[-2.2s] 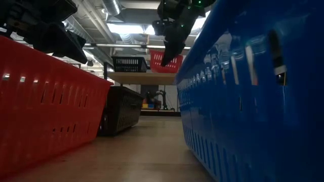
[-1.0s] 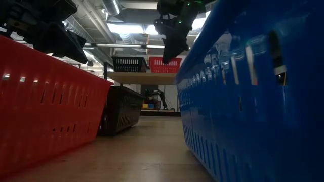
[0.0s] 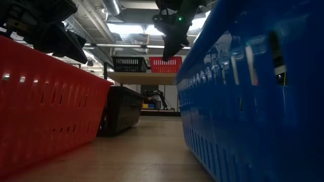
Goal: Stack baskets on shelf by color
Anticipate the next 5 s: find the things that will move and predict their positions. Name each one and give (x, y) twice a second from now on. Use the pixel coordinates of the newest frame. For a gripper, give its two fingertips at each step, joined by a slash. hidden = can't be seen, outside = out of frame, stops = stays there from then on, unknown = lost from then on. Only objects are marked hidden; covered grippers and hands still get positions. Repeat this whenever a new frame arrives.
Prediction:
left gripper: (84, 64)/(87, 61) (84, 64)/(87, 61) (84, 64)/(87, 61) (84, 64)/(87, 61) (84, 64)/(87, 61) (84, 64)/(87, 61) (84, 64)/(87, 61) (84, 64)/(87, 61) (84, 64)/(87, 61) (84, 64)/(87, 61) (67, 51)/(77, 33)
right gripper: (163, 60)/(166, 61) (163, 60)/(166, 61) (164, 61)/(167, 61) (164, 61)/(168, 62) (164, 61)/(168, 62) (164, 60)/(167, 61) (165, 49)/(167, 50) (171, 54)/(174, 54) (177, 60)/(180, 61) (184, 44)/(188, 44) (184, 24)/(188, 24)

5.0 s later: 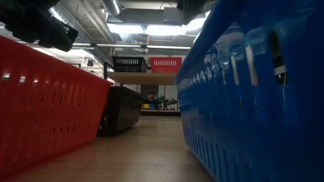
blue slotted basket: (258, 94) (258, 94) (258, 94) (258, 94) (258, 94) (258, 94) (258, 94) (259, 73) (260, 53) (246, 31) (211, 9)
red slotted basket: (43, 106) (43, 106) (43, 106) (49, 103) (65, 94) stops
left gripper: (67, 51)/(77, 33) (34, 46)/(76, 30) (23, 51)/(88, 44) (71, 72)/(109, 69) (114, 56)/(158, 52) outside outside outside outside outside outside
right gripper: (184, 24)/(188, 24) outside outside outside outside outside outside outside outside outside (209, 18)/(212, 19)

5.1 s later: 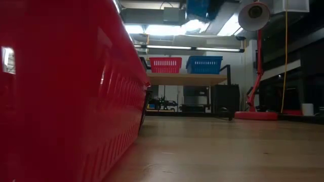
blue slotted basket: (204, 4) (208, 42) (207, 48) (206, 56) (205, 62) stops
right gripper: (209, 18)/(212, 19) (211, 44)/(214, 45) (211, 52)/(214, 53) (211, 53)/(215, 54) (210, 44)/(219, 42) (208, 28)/(226, 23) outside (197, 7)/(207, 14) (154, 11)/(157, 21) (153, 23)/(154, 41) (158, 30)/(159, 46)

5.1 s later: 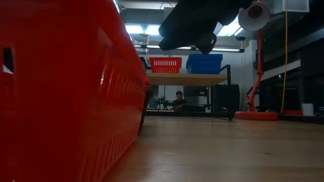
red slotted basket: hidden hidden hidden hidden hidden (164, 36) (164, 50) (164, 54) (164, 58) (164, 61) (164, 63)
black slotted basket: (118, 110) (118, 110) (118, 110) (130, 110) (133, 110) stops
left gripper: outside outside outside outside outside (162, 38)/(166, 36) (162, 54)/(165, 52) (160, 55)/(163, 54) outside outside outside
right gripper: (159, 31)/(160, 48) (164, 37)/(166, 53) (167, 39)/(168, 55) (190, 65)/(192, 76) (219, 88)/(222, 94) (239, 105)/(245, 108) (241, 113)/(248, 115) (241, 113)/(247, 115) (247, 109)/(253, 113) (252, 106)/(259, 111) (265, 104)/(273, 108)

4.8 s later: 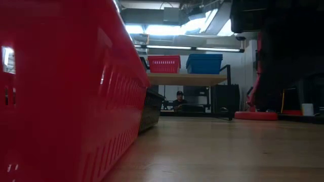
red slotted basket: (65, 94) (65, 94) (72, 94) (90, 96) (94, 96) stops
black slotted basket: (133, 110) (133, 110) (143, 109) (169, 109) (175, 109) stops
left gripper: outside outside outside (137, 81)/(147, 81) outside outside outside (110, 83)/(122, 83) (102, 83)/(112, 83) (96, 83)/(104, 83) (96, 83)/(104, 83)
right gripper: (256, 104)/(262, 110) (273, 105)/(283, 108) (280, 107)/(292, 109) (282, 108)/(295, 110) (230, 81)/(237, 84) (214, 82)/(219, 88) (215, 88)/(220, 95) (217, 94)/(222, 99) (218, 95)/(222, 100) stops

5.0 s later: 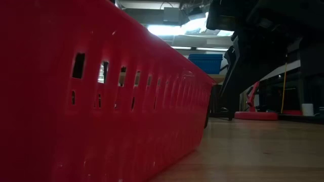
left gripper: (96, 83)/(104, 83) (96, 83)/(104, 83) (103, 85)/(108, 85) (103, 61)/(106, 61) (97, 13)/(100, 13) (113, 38)/(116, 38) (121, 52)/(124, 52) (123, 56)/(126, 56) (122, 55)/(128, 55) (121, 51)/(130, 51) outside
right gripper: (218, 96)/(223, 102) (218, 96)/(223, 102) (218, 96)/(223, 102) (218, 96)/(223, 101) (218, 95)/(222, 101) (221, 102)/(226, 105) (240, 108)/(246, 110) stops

